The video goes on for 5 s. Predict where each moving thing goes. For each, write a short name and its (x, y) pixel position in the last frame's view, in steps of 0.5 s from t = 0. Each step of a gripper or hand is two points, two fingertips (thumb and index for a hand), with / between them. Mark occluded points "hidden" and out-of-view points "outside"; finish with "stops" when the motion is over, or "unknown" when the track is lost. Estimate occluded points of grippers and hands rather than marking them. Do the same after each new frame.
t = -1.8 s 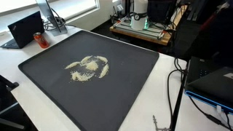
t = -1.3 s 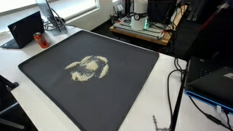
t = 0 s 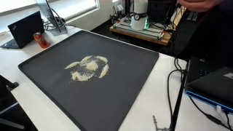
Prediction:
white plastic scraper with markers: hidden hidden hidden hidden hidden hidden hidden (91, 19) (85, 27) (76, 39) (72, 43)
human hand: (184, 0)/(179, 1) outside outside outside outside outside outside outside outside (222, 10)/(217, 15) outside
gripper: outside outside outside outside outside outside outside (103, 15)/(103, 16) (93, 32)/(93, 33) (84, 42)/(85, 43) (81, 46)/(81, 47)

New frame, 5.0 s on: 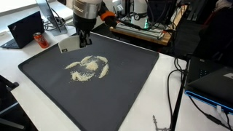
white plastic scraper with markers: (72, 43) (75, 49) (81, 61) (82, 66) (84, 71) (87, 72) (92, 67) (95, 58) (94, 43) (90, 34) (88, 32)
gripper: (81, 46)/(81, 47) (84, 49)/(84, 50) (87, 60)/(88, 60) (84, 65)/(84, 66) (84, 69)/(84, 69) (94, 71)/(94, 72) (100, 68)/(100, 69) (101, 57)/(102, 58) (101, 45)/(101, 45) (96, 37)/(96, 37) (96, 36)/(96, 37)

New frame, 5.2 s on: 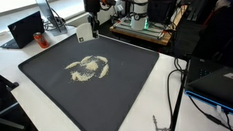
white plastic scraper with markers: (87, 32) (80, 34) (73, 36) (67, 36) (61, 37) (63, 37) (62, 39) (61, 42) (61, 49) (63, 57) (62, 59)
human hand: outside outside outside outside outside outside outside outside (205, 1)/(201, 3) (205, 2)/(199, 9) (208, 3)/(201, 10)
gripper: (94, 37)/(94, 37) (88, 38)/(88, 38) (80, 40)/(80, 40) (69, 41)/(69, 41) (67, 42)/(67, 42) (73, 36)/(73, 36) (69, 38)/(69, 38) (69, 41)/(69, 41) (68, 49)/(68, 49) (69, 56)/(69, 56) (67, 59)/(68, 59)

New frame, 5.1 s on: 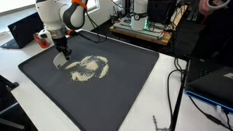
white plastic scraper with markers: (62, 60) (61, 62) (64, 63) (72, 63) (81, 63) (88, 62) (85, 57) (83, 51) (92, 46) (100, 47) (101, 49)
narrow streak of rice: (72, 65) (72, 65) (73, 65) (75, 66) (84, 66) (91, 66) stops
human hand: (209, 3)/(201, 10) (213, 1)/(208, 6) outside outside outside outside outside outside outside outside outside
gripper: (67, 59)/(68, 59) (68, 61)/(68, 61) (69, 62)/(70, 62) (76, 62)/(76, 62) (84, 62)/(85, 62) (90, 61)/(91, 61) (89, 59)/(90, 59) (84, 52)/(85, 52) (93, 48)/(94, 48) (99, 48)/(99, 48) (99, 49)/(100, 49)

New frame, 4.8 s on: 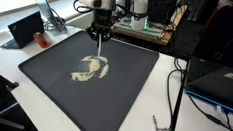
white plastic scraper with markers: (99, 47) (105, 53) (109, 63) (114, 67) (106, 65) (95, 60) (84, 56) (67, 46) (59, 41) stops
gripper: (98, 48)/(99, 48) (101, 52)/(102, 52) (103, 60)/(104, 60) (109, 64)/(110, 64) (114, 67)/(115, 67) (105, 67)/(105, 67) (90, 58)/(91, 58) (75, 49)/(76, 49) (67, 45)/(68, 45) stops

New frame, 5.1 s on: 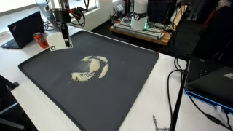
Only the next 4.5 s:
white plastic scraper with markers: (59, 41) (63, 42) (66, 41) (69, 39) (71, 35) (76, 36) (79, 36) (82, 37) (83, 37) (83, 35)
gripper: (68, 46)/(68, 46) (70, 48)/(70, 47) (73, 47)/(73, 47) (76, 45)/(76, 44) (78, 41)/(78, 40) (82, 40)/(82, 39) (87, 41)/(87, 41) (90, 41)/(90, 41) (91, 40)/(91, 40) (90, 38)/(90, 38)

